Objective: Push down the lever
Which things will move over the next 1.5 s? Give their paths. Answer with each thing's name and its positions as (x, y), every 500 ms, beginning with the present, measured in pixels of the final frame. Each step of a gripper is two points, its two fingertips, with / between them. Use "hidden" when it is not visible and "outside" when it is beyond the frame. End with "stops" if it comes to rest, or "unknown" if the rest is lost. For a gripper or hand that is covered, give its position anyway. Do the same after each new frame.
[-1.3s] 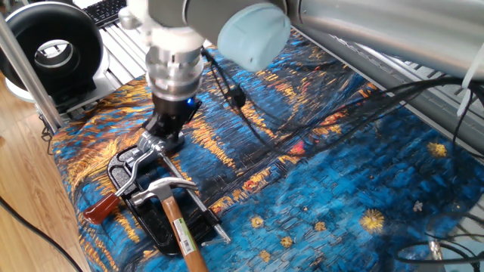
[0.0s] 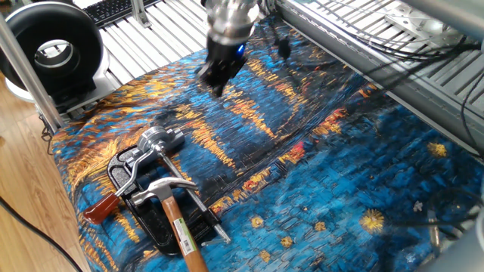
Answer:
gripper: (214, 96)/(215, 95) (241, 67)/(241, 67) (246, 62)/(247, 62) (250, 65)/(251, 65)

